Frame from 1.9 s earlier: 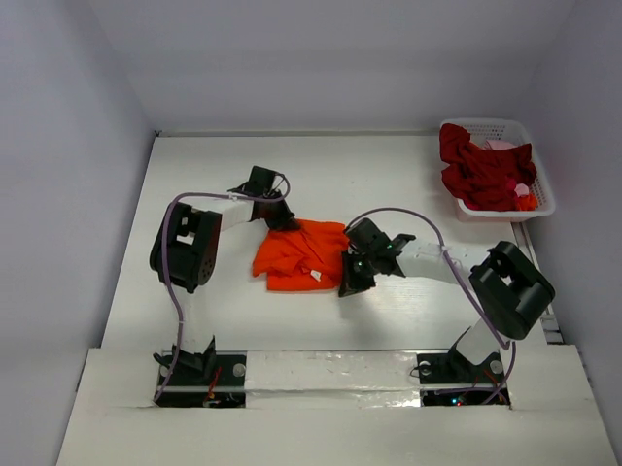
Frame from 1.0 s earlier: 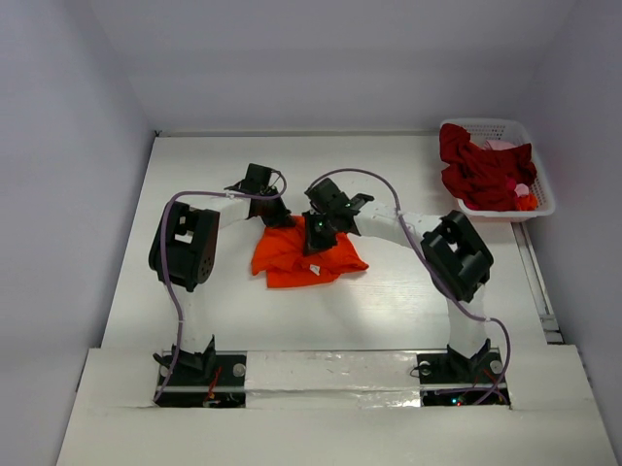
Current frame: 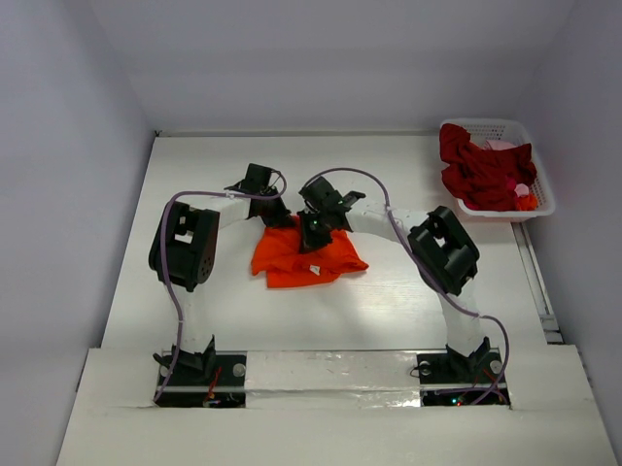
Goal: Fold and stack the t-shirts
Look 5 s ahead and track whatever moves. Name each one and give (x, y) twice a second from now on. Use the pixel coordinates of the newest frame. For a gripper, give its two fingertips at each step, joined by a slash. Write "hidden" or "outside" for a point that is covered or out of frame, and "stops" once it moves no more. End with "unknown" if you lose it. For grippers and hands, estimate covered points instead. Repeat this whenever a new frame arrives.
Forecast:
robot's left gripper: (292, 224)/(294, 223) (291, 224)/(293, 223) (291, 225)/(293, 224) (290, 224)/(291, 223) (283, 222)/(285, 221) (276, 200)/(283, 196) (271, 233)/(276, 230) (273, 236)/(278, 233) (276, 232)/(281, 230) (276, 230)/(281, 227) (274, 224)/(280, 222)
robot's right gripper: (300, 253)/(300, 253) (306, 262)/(306, 262) (313, 279)/(313, 279) (320, 285)/(320, 285) (309, 255)/(309, 255) (321, 238)/(321, 238) (321, 227)/(321, 227) (320, 230)/(320, 230) (327, 227)/(327, 227) (332, 216)/(332, 216) (334, 218)/(334, 218)

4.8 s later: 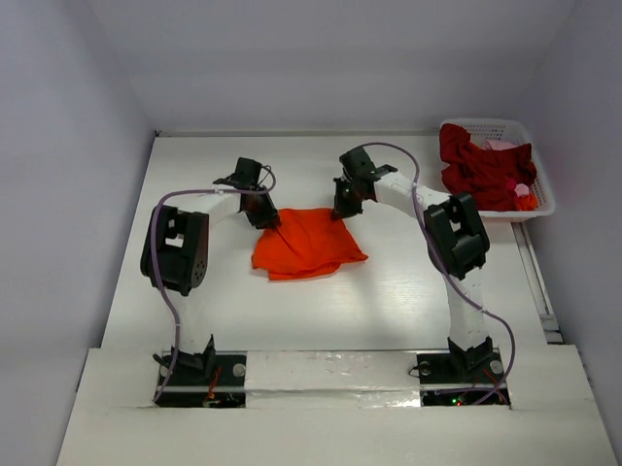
orange t-shirt: (306, 244) (305, 243) (305, 243) (305, 243) (305, 243) (305, 243) (306, 242) (307, 241) (310, 238) (315, 231) (319, 224)
robot's left gripper: (275, 226)/(280, 223) (267, 220)/(273, 217) (262, 210)/(265, 209) (266, 236)/(268, 235) (274, 246)/(276, 245) (277, 254)/(278, 253) (278, 253)/(280, 253) (281, 251)/(283, 250) (282, 248)/(284, 247) (286, 241)/(287, 240) (290, 231)/(291, 230)
robot's right gripper: (333, 218)/(333, 218) (338, 214)/(338, 214) (339, 205)/(339, 205) (326, 235)/(326, 235) (328, 250)/(328, 250) (330, 255)/(330, 255) (326, 252)/(326, 252) (325, 253)/(325, 253) (330, 249)/(330, 249) (339, 241)/(339, 241) (343, 234)/(343, 234)

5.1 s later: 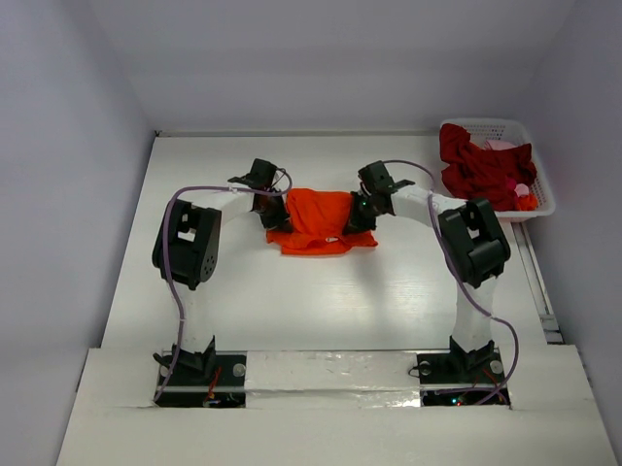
robot's left gripper: (290, 231)/(292, 230) (290, 231)/(291, 230) (284, 218)/(286, 217) (285, 209)/(288, 208) (305, 232)/(307, 231) (304, 241)/(307, 240) (301, 249)/(303, 248) (276, 207)/(303, 198) (201, 186)/(234, 170) (187, 200)/(222, 184) (177, 203)/(209, 184)
robot's right gripper: (345, 232)/(345, 232) (352, 228)/(352, 228) (353, 223)/(353, 223) (355, 220)/(355, 220) (353, 231)/(353, 231) (348, 237)/(348, 237) (349, 251)/(349, 251) (347, 211)/(355, 212) (381, 184)/(414, 189) (433, 186)/(466, 199) (437, 177)/(468, 191)

